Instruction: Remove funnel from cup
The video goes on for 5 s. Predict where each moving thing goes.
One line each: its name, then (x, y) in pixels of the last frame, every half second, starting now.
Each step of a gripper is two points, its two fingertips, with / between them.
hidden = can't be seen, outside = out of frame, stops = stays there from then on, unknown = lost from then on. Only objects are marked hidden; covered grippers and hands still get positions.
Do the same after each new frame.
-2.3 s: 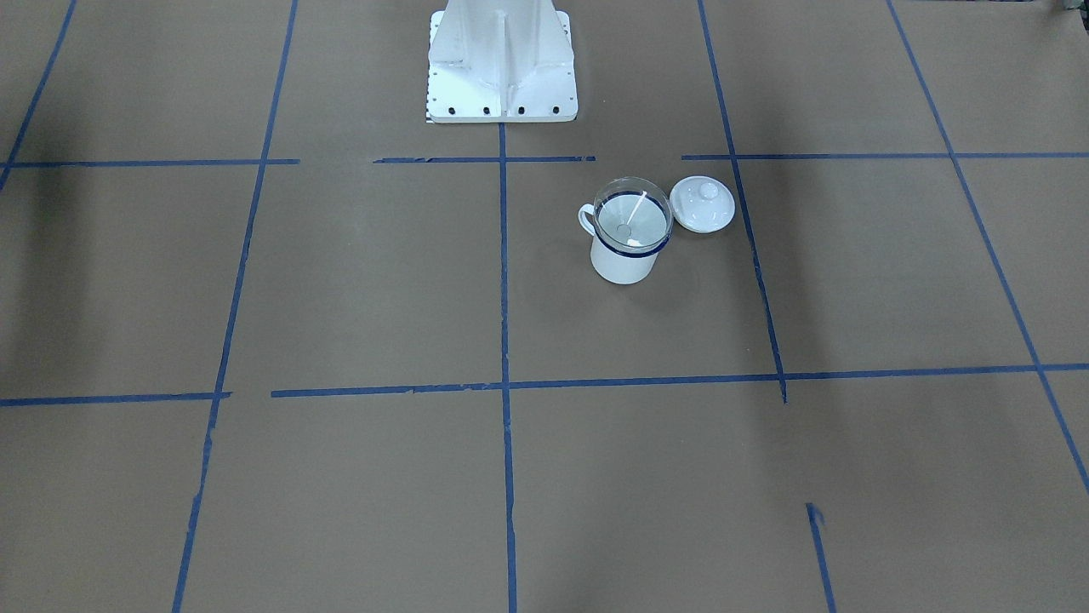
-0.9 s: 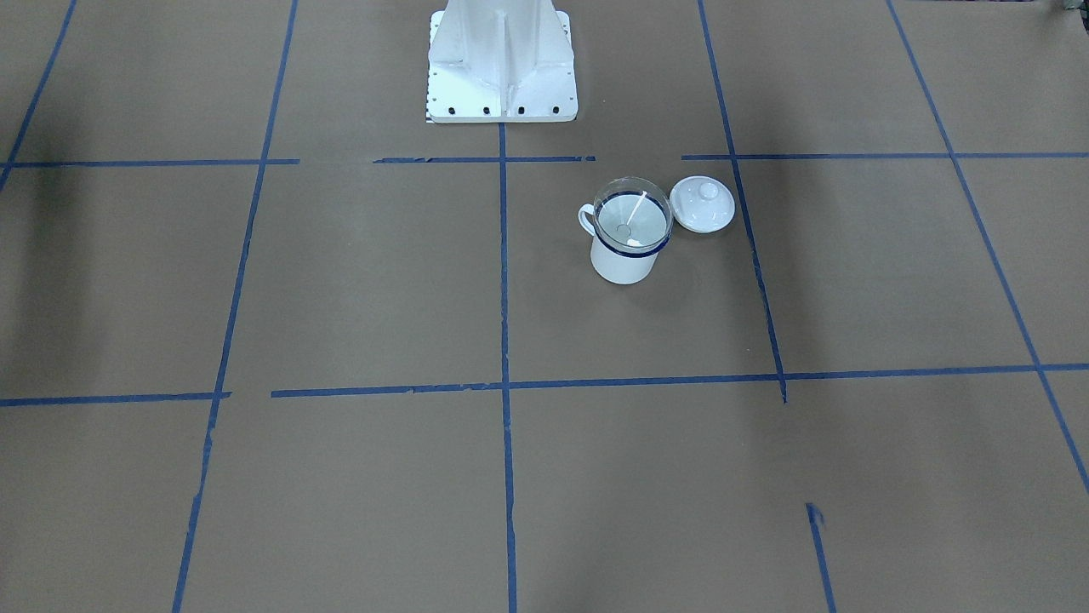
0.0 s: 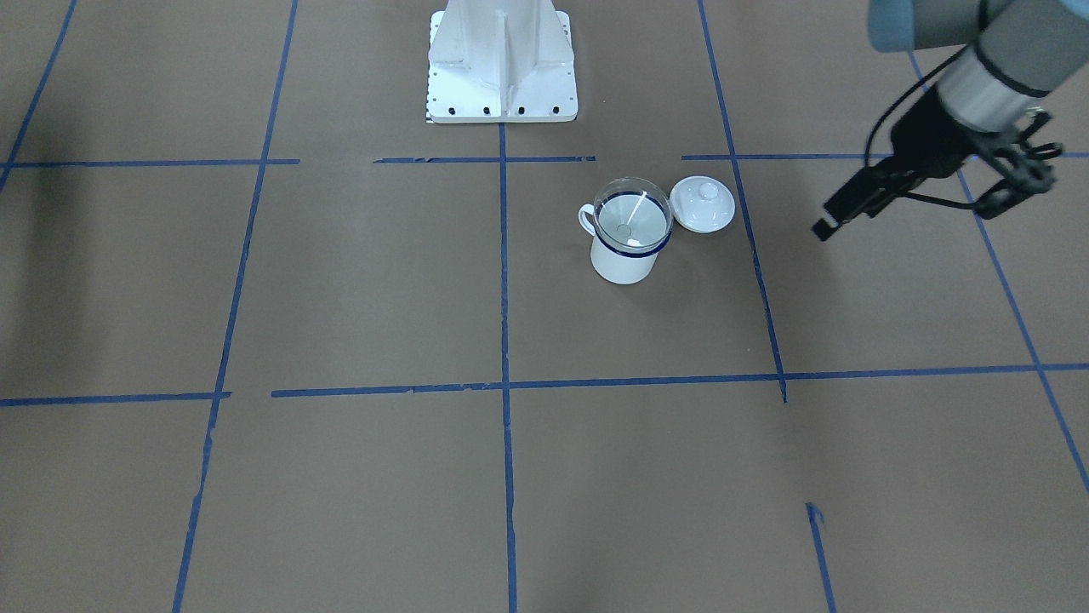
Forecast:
clear funnel: (631, 216) (631, 216) (631, 216) (631, 218) (631, 221) (641, 229) (664, 244) (687, 270) (710, 360) (727, 438) (706, 438)
robot's left gripper: (869, 216)/(825, 236) (699, 218)/(651, 242) (644, 232)/(596, 257) (624, 225)/(581, 249) (613, 229)/(588, 244) (601, 228)/(599, 229) (620, 208)/(618, 209) (647, 302)/(645, 303) (697, 410)/(695, 411) (717, 444)/(716, 445) (696, 438)/(695, 438)

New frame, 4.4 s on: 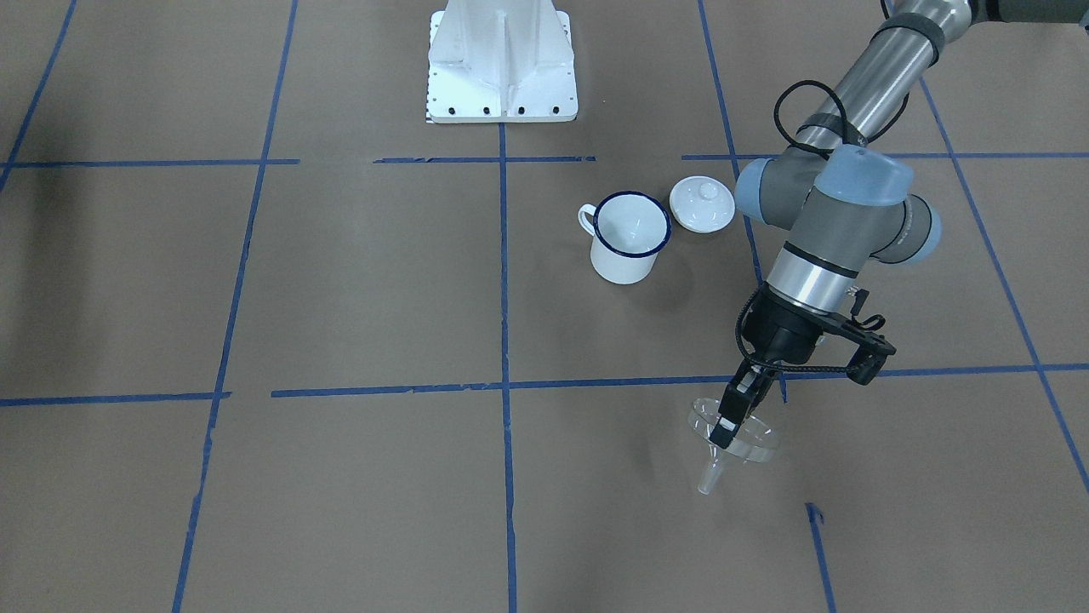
clear funnel: (730, 438) (709, 438) (698, 438) stops
white round lid: (701, 204) (701, 204) (701, 204) (701, 204) (701, 204) (701, 204) (701, 204) (702, 201) (703, 192) (704, 183) (683, 184)
robot's left gripper: (717, 443)/(716, 444) (700, 439)/(699, 440) (684, 430)/(682, 432) (692, 417)/(675, 426) (707, 347)/(678, 365) (762, 231)/(726, 254) (727, 187)/(698, 215) (719, 184)/(693, 214) (711, 190)/(695, 209) (711, 174)/(700, 187) (721, 138)/(709, 152)

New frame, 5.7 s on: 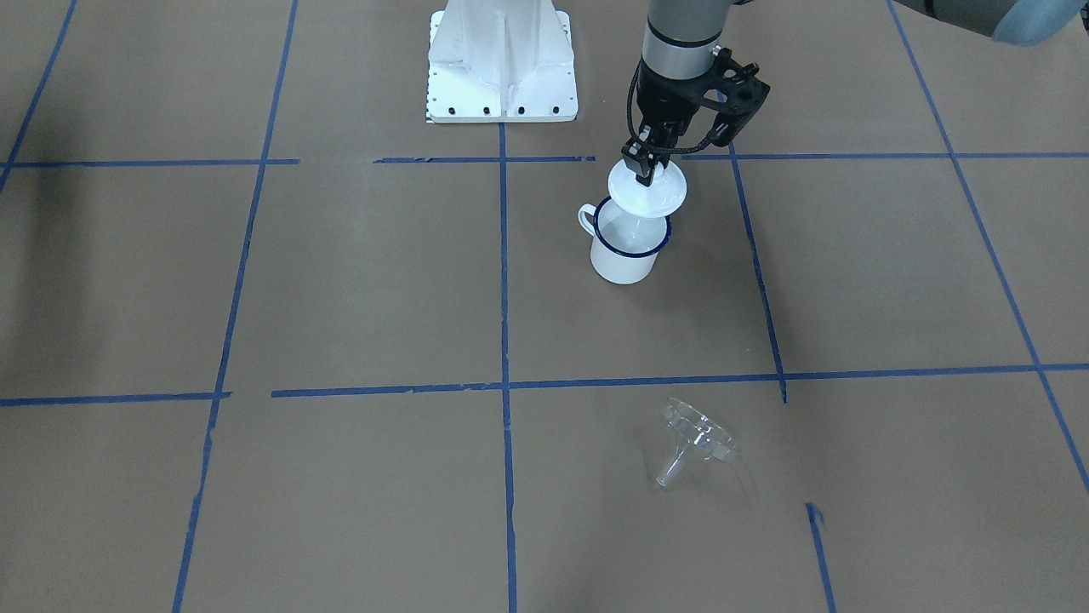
white round lid: (647, 187) (641, 199) (636, 210) (635, 216) stops
robot's left gripper: (657, 168)/(644, 183) (650, 184)/(635, 199) (645, 192)/(631, 206) (645, 197)/(630, 211) (645, 201)/(630, 215) (643, 205)/(627, 219) (655, 195)/(620, 226) (709, 183)/(659, 208) (873, 182)/(819, 189) (1085, 192)/(1017, 192) outside

